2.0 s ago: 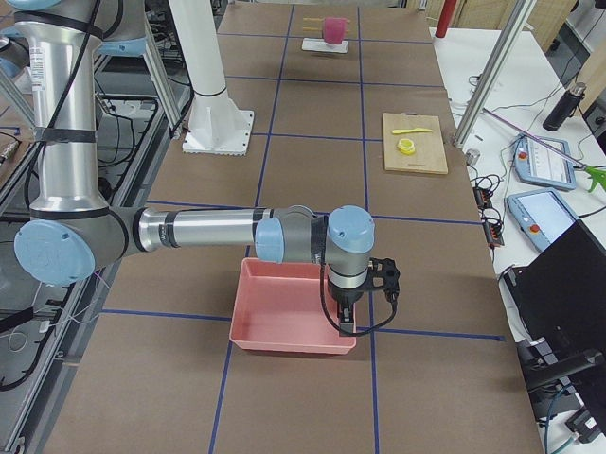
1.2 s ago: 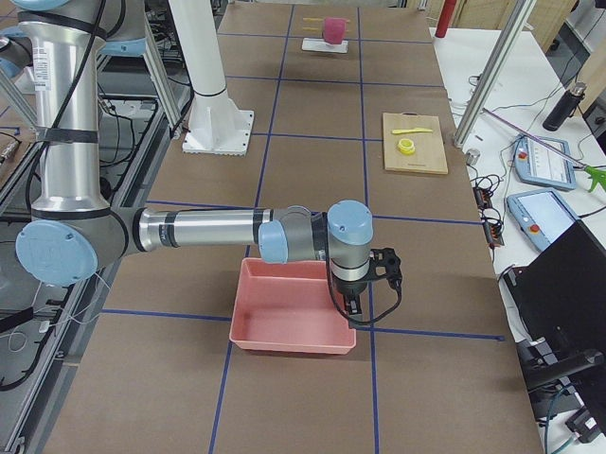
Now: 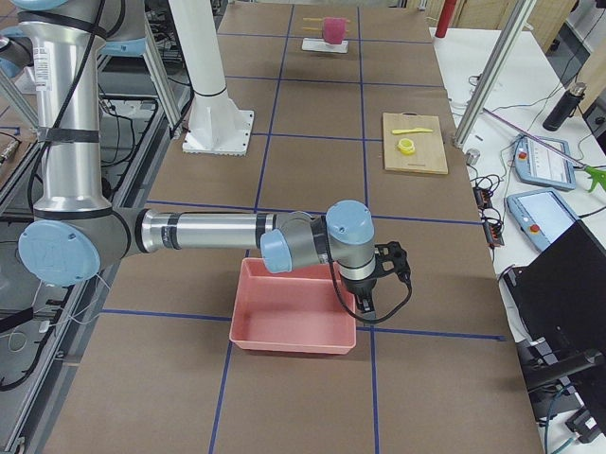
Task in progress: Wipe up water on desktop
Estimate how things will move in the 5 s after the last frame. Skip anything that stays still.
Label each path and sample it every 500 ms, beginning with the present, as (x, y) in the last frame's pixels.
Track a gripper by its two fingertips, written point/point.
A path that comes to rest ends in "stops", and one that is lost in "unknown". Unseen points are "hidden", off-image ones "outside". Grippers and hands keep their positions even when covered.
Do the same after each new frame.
robot's left gripper: outside outside outside (342, 4)/(341, 10) (337, 14)/(336, 19) (337, 18)/(336, 22) (337, 20)/(337, 22) (337, 20)/(337, 22) (337, 21)/(337, 21) (338, 21)/(338, 21) (342, 18)/(342, 18)

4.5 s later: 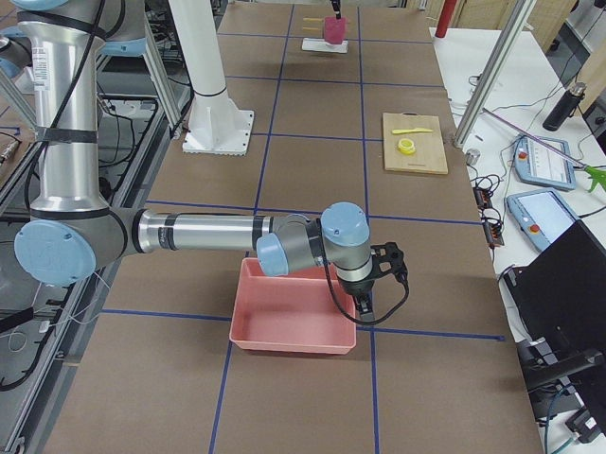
pink cloth: (334, 29) (341, 27) (348, 26) (355, 32) (361, 37) (363, 73) (358, 85) (353, 92) stops
robot's left gripper: (338, 21)/(338, 21) (342, 18)/(342, 18) (353, 15)/(353, 15) (364, 16)/(364, 16) (366, 41)/(367, 41) (368, 61)/(368, 61) (364, 73)/(364, 73) (354, 81)/(355, 81) (354, 81)/(354, 80) (355, 80)/(355, 80) (359, 80)/(360, 80)
robot's right gripper: (358, 290)/(368, 322) (358, 289)/(368, 322) (361, 283)/(372, 315) (370, 254)/(381, 284) (374, 206)/(384, 233) (370, 144)/(380, 167) (346, 101)/(358, 117) (340, 94)/(352, 105) (332, 96)/(344, 106) (328, 94)/(341, 104) (327, 92)/(340, 103)

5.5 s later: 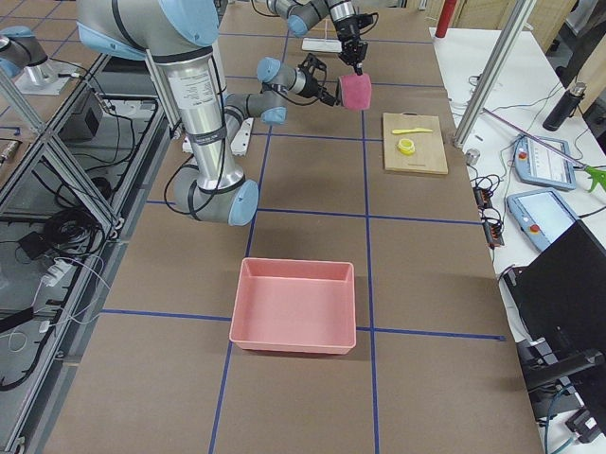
pink cloth: (355, 92) (350, 91) (346, 91) (343, 91) (343, 92) (344, 93) (343, 92) (347, 96) (357, 103) (371, 111) (383, 130)
robot's left gripper: (358, 76)/(359, 76) (352, 76)/(352, 76) (346, 76)/(346, 76) (346, 77)/(346, 77) (346, 77)/(346, 76) (347, 76)/(347, 76) (350, 73)/(358, 70) (354, 60)/(365, 59) (364, 46)/(368, 50) (374, 23)/(372, 32) outside/(374, 7)
robot's right gripper: (327, 92)/(339, 103) (332, 92)/(344, 102) (335, 93)/(346, 103) (337, 96)/(345, 103) (341, 102)/(342, 103) (340, 105)/(342, 106) (340, 102)/(342, 103) (341, 104)/(343, 106) (351, 111)/(352, 112) (364, 118)/(366, 119) (380, 139)/(381, 140)

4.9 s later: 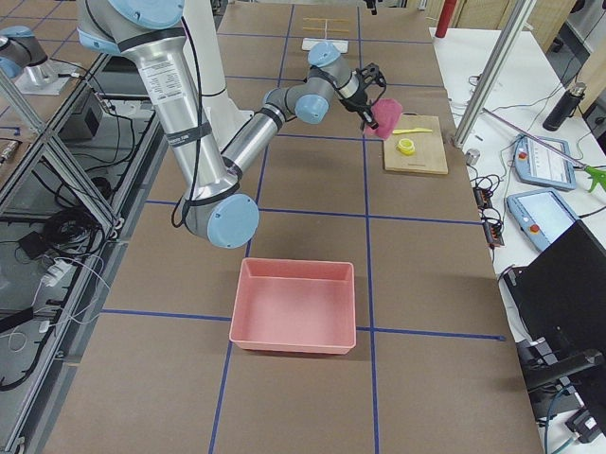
pink cloth: (383, 118) (384, 184) (370, 227) (348, 257) (330, 283) (327, 295) (324, 306) (322, 316) stops
robot's left gripper: outside/(374, 11) outside outside outside outside/(355, 0) stops
robot's right gripper: (378, 132)/(379, 133) (382, 181)/(383, 183) (349, 248)/(350, 251) (318, 280)/(318, 283) (317, 279)/(318, 287) (316, 262)/(321, 290) (320, 262)/(325, 292) (326, 267)/(331, 297) (334, 272)/(337, 302) (351, 285)/(357, 316) (352, 287)/(357, 319)

